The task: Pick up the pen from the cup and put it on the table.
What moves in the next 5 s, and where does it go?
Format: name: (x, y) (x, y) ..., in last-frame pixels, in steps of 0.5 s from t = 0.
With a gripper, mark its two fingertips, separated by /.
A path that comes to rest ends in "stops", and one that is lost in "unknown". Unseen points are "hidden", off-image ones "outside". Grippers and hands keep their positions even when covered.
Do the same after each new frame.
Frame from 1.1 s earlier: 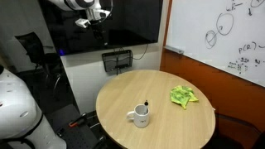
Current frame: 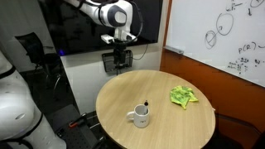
white marker pen with black cap: (145, 111) (145, 111) (145, 111) (145, 111) (145, 111) (145, 111) (145, 111) (145, 111) (145, 110) (144, 106) (144, 87)
gripper: (120, 69)/(116, 64) (125, 86)/(121, 79) (122, 86)/(119, 79) (130, 94)/(126, 85) (139, 100)/(133, 90) (145, 105)/(138, 96) (147, 108)/(140, 99) (148, 110)/(142, 102) (145, 106)/(143, 104) (145, 102)/(143, 99) (144, 82)/(142, 80)

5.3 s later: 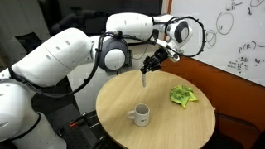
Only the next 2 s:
white marker pen with black cap: (144, 77) (129, 82) (123, 92) (130, 100) (130, 101)
gripper: (143, 74)/(141, 72) (128, 76)/(126, 73) (123, 84)/(121, 79) (134, 82)/(129, 74) (144, 72)/(138, 65)

